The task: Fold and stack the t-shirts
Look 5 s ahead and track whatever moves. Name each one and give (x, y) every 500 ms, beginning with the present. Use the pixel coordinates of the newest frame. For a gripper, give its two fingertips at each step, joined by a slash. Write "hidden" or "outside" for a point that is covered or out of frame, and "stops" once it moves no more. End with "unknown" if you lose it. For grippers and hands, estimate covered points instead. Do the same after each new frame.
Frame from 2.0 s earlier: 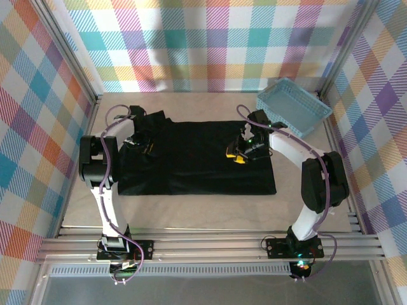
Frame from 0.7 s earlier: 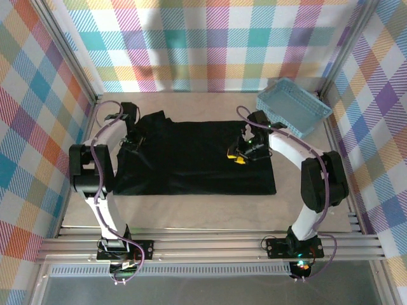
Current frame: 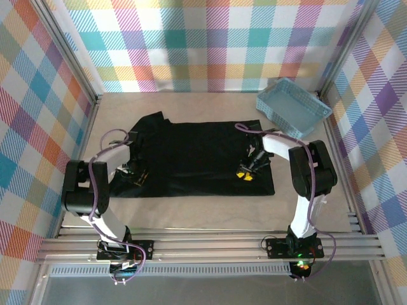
black t-shirt: (191, 158) (176, 173) (175, 175) (175, 175) (175, 175) (175, 175) (174, 174) (174, 173) (174, 173) (176, 178) (178, 185)
robot's left gripper: (141, 182)/(143, 179) (125, 197)/(127, 193) (121, 151)/(126, 144) (140, 124)/(146, 117) (144, 129)/(149, 122) (146, 130)/(147, 129) (141, 118)/(141, 118) (138, 115)/(138, 115) (136, 115)/(136, 115) (120, 138)/(120, 137) (105, 172)/(105, 172)
robot's right gripper: (240, 177)/(244, 178) (226, 196)/(231, 197) (228, 167)/(236, 169) (234, 129)/(242, 133) (232, 127)/(240, 131) (232, 127)/(240, 130) (242, 126)/(248, 129) (246, 133)/(251, 137) (248, 136)/(249, 136) (250, 133)/(251, 133) (254, 152)/(254, 152)

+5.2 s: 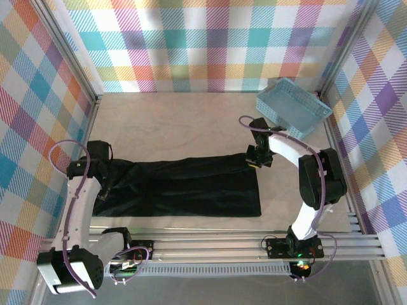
black t-shirt: (179, 188) (179, 189) (179, 190) (179, 191) (179, 191) (185, 185) (193, 178) (201, 166) stops
robot's left gripper: (104, 187)/(104, 187) (107, 200)/(107, 200) (103, 198)/(103, 197) (105, 203)/(105, 203) (105, 179)/(111, 169) (117, 175)/(120, 171) (127, 164)/(130, 159) (135, 144)/(143, 136) (160, 158)/(167, 155) (171, 170)/(172, 170) (173, 182)/(181, 176)
robot's right gripper: (253, 164)/(253, 164) (252, 171)/(253, 171) (256, 184)/(257, 184) (257, 186)/(258, 186) (251, 174)/(256, 176) (243, 177)/(248, 180) (255, 161)/(261, 164) (247, 138)/(256, 141) (236, 141)/(245, 145) (237, 143)/(245, 146) (238, 147)/(246, 150)

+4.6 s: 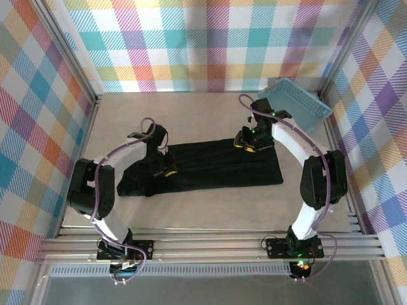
black t-shirt: (201, 166) (201, 168) (201, 168) (201, 168) (201, 168) (201, 168) (201, 168) (201, 168) (205, 163) (210, 158) (214, 156)
robot's left gripper: (174, 174)/(174, 174) (173, 182)/(181, 176) (136, 169)/(140, 164) (134, 178)/(140, 173) (137, 175)/(138, 173) (135, 169)/(135, 169) (130, 166)/(131, 165) (140, 175)/(144, 170) (155, 169)/(157, 166) (186, 118)/(189, 114) (206, 109)/(210, 103)
robot's right gripper: (238, 145)/(246, 148) (238, 147)/(246, 150) (220, 152)/(226, 156) (212, 147)/(218, 151) (212, 146)/(218, 150) (213, 147)/(218, 151) (216, 147)/(222, 151) (248, 141)/(253, 143) (255, 161)/(261, 162) (233, 194)/(238, 196) (213, 187)/(219, 190)

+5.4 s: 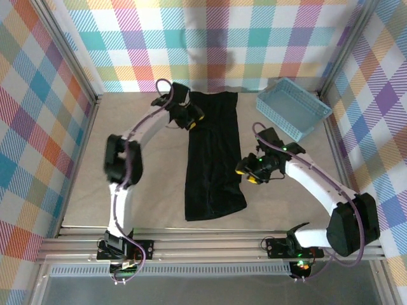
black t-shirt: (214, 157) (214, 157) (214, 158) (214, 158) (214, 158) (217, 161) (217, 147) (217, 139) stops
robot's left gripper: (195, 125)/(201, 119) (174, 216)/(184, 211) (176, 218)/(186, 213) (179, 218)/(188, 214) (191, 216)/(191, 216) (190, 218)/(190, 217) (198, 172)/(199, 172) (193, 146)/(193, 146) (193, 139)/(193, 139) (183, 160)/(189, 154) (192, 170)/(197, 162)
robot's right gripper: (238, 173)/(246, 178) (241, 199)/(249, 202) (235, 210)/(242, 212) (239, 212)/(241, 213) (240, 213)/(241, 213) (243, 218)/(244, 219) (240, 176)/(240, 177) (240, 148)/(241, 148) (238, 142)/(239, 143) (241, 149)/(250, 155) (238, 167)/(247, 174)

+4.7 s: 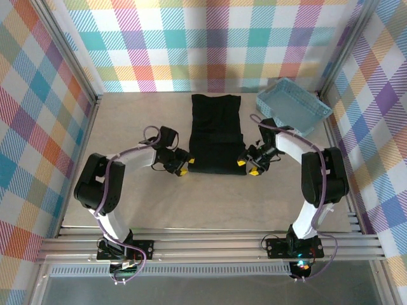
black t-shirt: (217, 136) (216, 138) (216, 140) (215, 144) (213, 151) (212, 150) (212, 149) (191, 140) (156, 125) (128, 112) (128, 109)
robot's left gripper: (187, 170)/(192, 162) (194, 169)/(198, 163) (196, 167)/(196, 167) (194, 184)/(194, 184) (190, 167)/(190, 167) (185, 130)/(190, 122) (200, 172)/(208, 157) (214, 163)/(215, 158) (163, 135)/(163, 134) (132, 121)/(132, 120) (127, 125)/(129, 110)
robot's right gripper: (240, 164)/(249, 171) (238, 168)/(247, 175) (241, 167)/(241, 168) (243, 185)/(243, 185) (244, 170)/(244, 170) (232, 119)/(239, 126) (241, 135)/(249, 142) (245, 148)/(251, 155) (248, 153)/(255, 160) (247, 153)/(254, 161) (245, 140)/(255, 150)

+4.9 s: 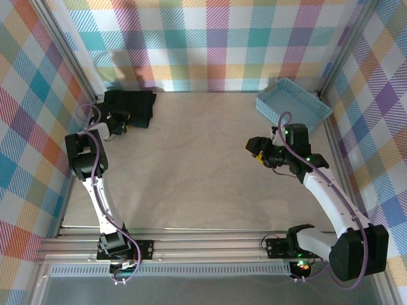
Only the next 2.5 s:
robot's left gripper: (128, 124)/(129, 116) (134, 125)/(144, 106) (110, 177)/(133, 170) (124, 154)/(146, 150) stops
robot's right gripper: (245, 146)/(253, 154) (259, 121)/(278, 131) (272, 162)/(295, 164) (274, 146)/(296, 149) (272, 148)/(293, 150) (270, 147)/(292, 148)

